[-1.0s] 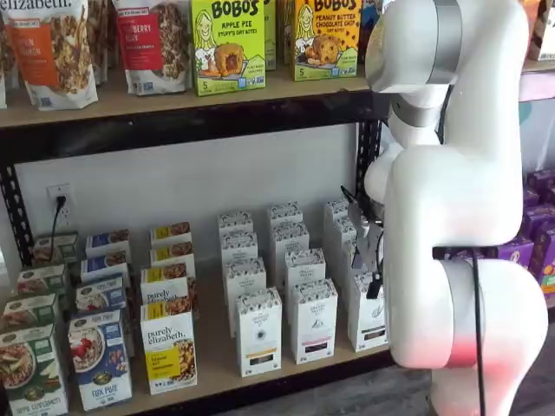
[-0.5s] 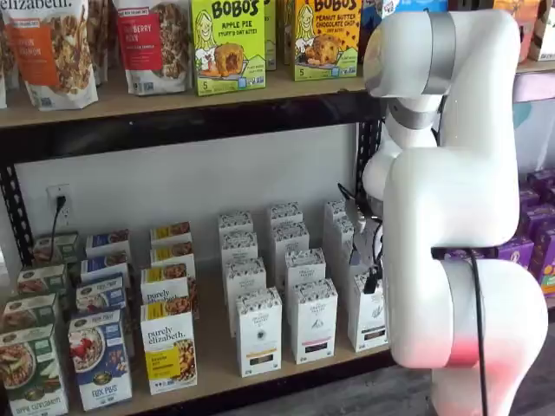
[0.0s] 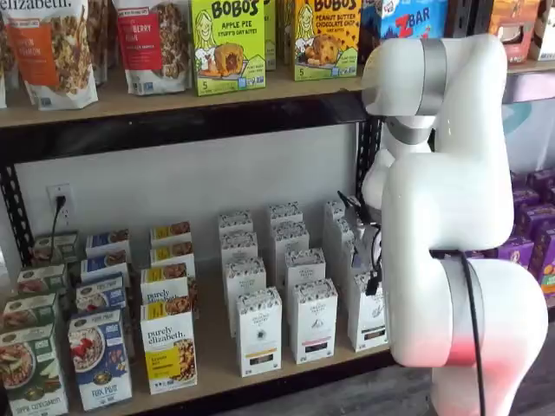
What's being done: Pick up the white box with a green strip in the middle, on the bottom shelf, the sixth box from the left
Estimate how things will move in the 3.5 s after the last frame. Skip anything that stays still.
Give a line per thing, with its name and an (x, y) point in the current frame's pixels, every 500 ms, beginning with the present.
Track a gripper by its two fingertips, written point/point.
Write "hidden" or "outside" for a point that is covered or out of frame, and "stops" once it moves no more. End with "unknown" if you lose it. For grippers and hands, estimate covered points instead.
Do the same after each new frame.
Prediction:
robot gripper: (369, 295)/(396, 290) (371, 299)/(397, 294) (373, 303)/(398, 298) (373, 305)/(396, 299) (372, 306)/(390, 299) (371, 304)/(389, 298) (372, 310)/(391, 304) (372, 310)/(391, 304)

